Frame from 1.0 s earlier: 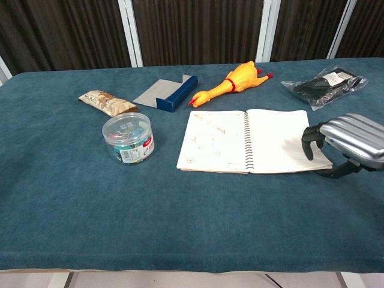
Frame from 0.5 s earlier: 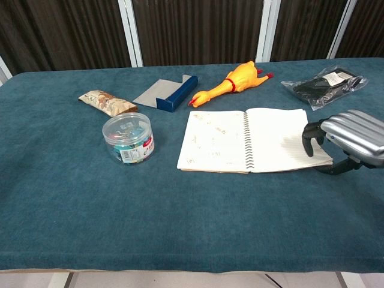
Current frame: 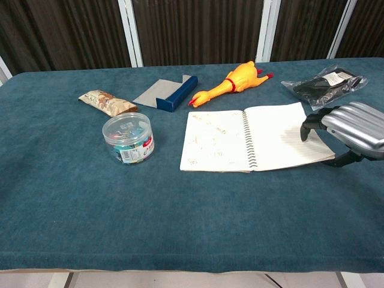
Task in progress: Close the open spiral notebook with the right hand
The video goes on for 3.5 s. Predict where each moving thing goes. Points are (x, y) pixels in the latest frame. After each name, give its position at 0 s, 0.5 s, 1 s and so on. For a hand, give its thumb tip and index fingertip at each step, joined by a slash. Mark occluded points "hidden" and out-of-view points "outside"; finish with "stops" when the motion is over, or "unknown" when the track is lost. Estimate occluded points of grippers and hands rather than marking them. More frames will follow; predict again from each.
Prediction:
spiral notebook with tan cover: (252, 138) (246, 134) (236, 130) (223, 130) (210, 133) stops
right five-fingered robot hand: (320, 161)/(303, 140) (310, 144)/(286, 115) (284, 119)/(266, 97) (255, 117)/(239, 95) (215, 124)/(191, 80) (213, 148)/(191, 109) (223, 128)/(202, 86) (285, 114)/(267, 60)

